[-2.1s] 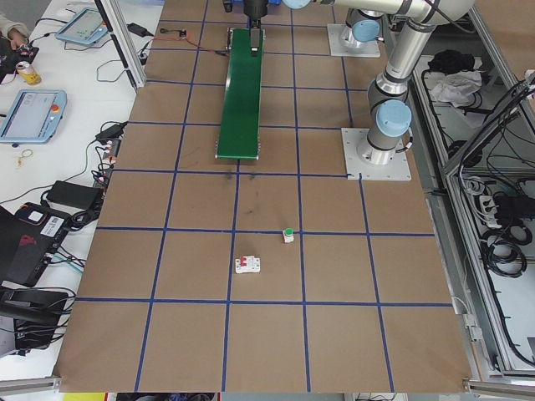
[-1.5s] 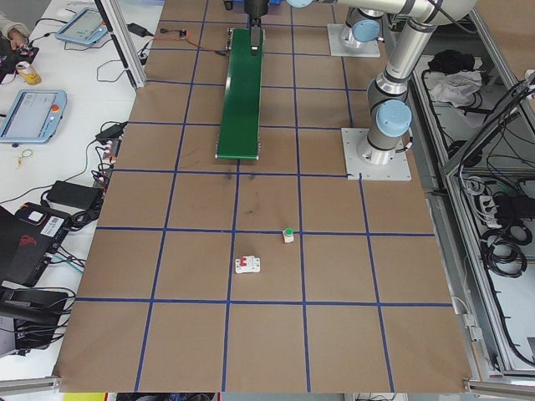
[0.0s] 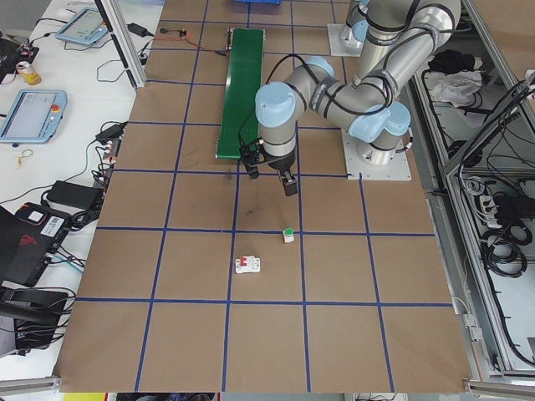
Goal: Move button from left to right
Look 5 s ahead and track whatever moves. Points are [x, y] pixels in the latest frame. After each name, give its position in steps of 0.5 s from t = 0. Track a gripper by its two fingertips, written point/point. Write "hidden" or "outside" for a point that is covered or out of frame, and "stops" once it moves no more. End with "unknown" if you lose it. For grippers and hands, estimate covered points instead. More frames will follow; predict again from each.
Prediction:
green-capped push button: [288, 236] [288, 236] hidden hidden hidden hidden hidden hidden [289, 235] [271, 196] [250, 152]
robot's left gripper: [289, 195]/[279, 171] [284, 229]/[283, 204] [290, 246]/[290, 221] [295, 254]/[294, 229] [294, 252]/[292, 227] [293, 250]/[289, 226] [293, 245]/[290, 231] [292, 239]/[292, 236] [293, 234]/[292, 232] [276, 198]/[276, 196] [254, 153]/[254, 152]

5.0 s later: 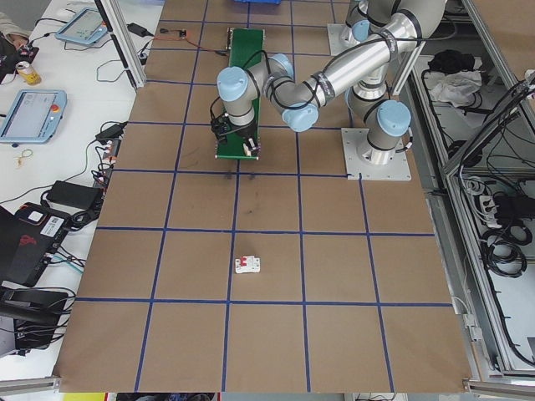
green-capped push button: [248, 149] [243, 138] [238, 126] [235, 120] [236, 123] [238, 127] [239, 129] hidden hidden hidden [244, 95]
robot's left gripper: [253, 150]/[253, 150] [246, 124]/[246, 124] [241, 114]/[241, 114] [238, 121]/[238, 121] [240, 124]/[240, 124] [242, 129]/[241, 129] [252, 132]/[231, 126] [253, 133]/[232, 128] [252, 133]/[231, 128] [248, 140]/[229, 130] [239, 113]/[222, 99]
robot's right gripper: outside outside outside outside outside outside outside outside outside outside [253, 16]/[252, 6]

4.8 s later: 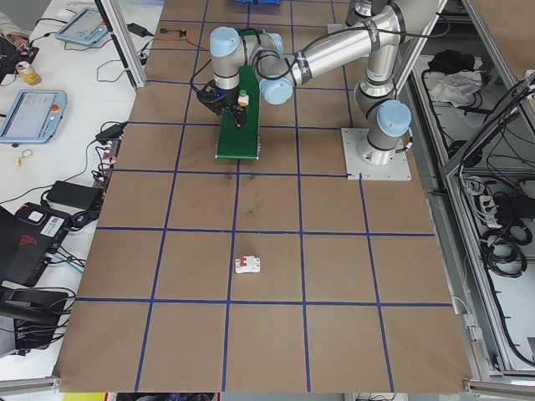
green-capped push button: [243, 99] [244, 90] [245, 83] [245, 75] [246, 67] [247, 60] [247, 53] hidden hidden hidden hidden
robot's left gripper: [239, 130]/[222, 117] [237, 82]/[224, 66] [244, 56]/[238, 38] [249, 51]/[243, 33] stops
robot's right gripper: [258, 6]/outside [246, 29]/[245, 19] [244, 36]/[244, 26] [243, 40]/[246, 32] [243, 41]/[247, 34] [242, 41]/[248, 34] [241, 44]/[248, 37] [246, 50]/[248, 47] [250, 45]/[251, 44] [243, 17]/[243, 17] outside

